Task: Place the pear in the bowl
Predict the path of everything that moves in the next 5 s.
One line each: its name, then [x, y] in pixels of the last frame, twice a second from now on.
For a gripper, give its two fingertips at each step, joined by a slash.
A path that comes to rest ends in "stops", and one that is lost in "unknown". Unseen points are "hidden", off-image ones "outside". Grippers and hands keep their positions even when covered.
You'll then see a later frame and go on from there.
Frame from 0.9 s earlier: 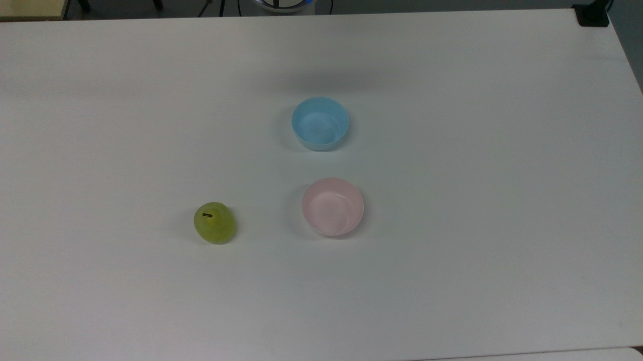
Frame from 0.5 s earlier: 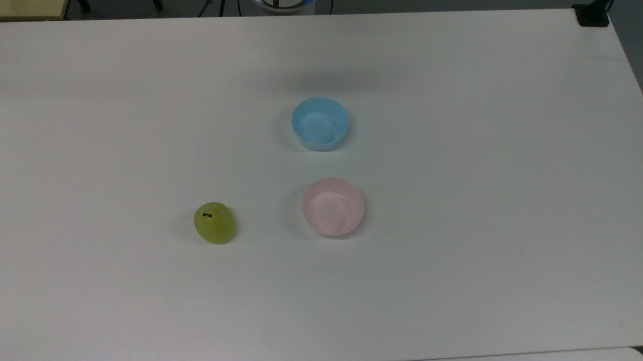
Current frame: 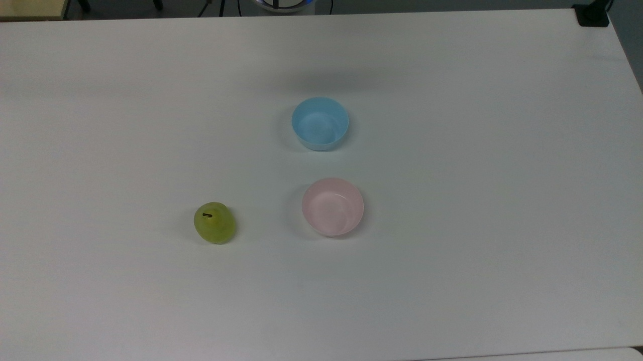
green pear: [215, 223] [215, 223] [215, 223] [215, 223] [215, 223] [215, 223] [215, 224] [211, 216] [248, 200] [300, 191] [325, 197]
black two-finger gripper: outside [200, 26]/[267, 29] [181, 93]/[245, 97] [179, 158]/[237, 162] [180, 193]/[235, 196] [185, 216]/[237, 219] [191, 223]/[236, 226] [188, 216]/[233, 219] [223, 200]/[270, 205] [277, 191]/[322, 196] [303, 197]/[346, 200]

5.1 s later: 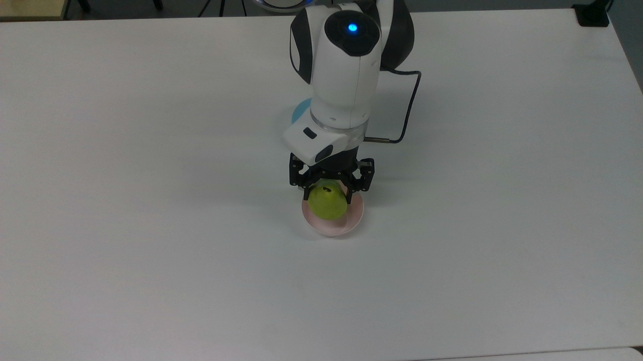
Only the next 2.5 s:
black two-finger gripper: [305, 200]/[349, 203] [304, 204]/[346, 207] [303, 203]/[349, 207] [300, 189]/[354, 193] [273, 106]/[332, 110] [231, 29]/[294, 30]

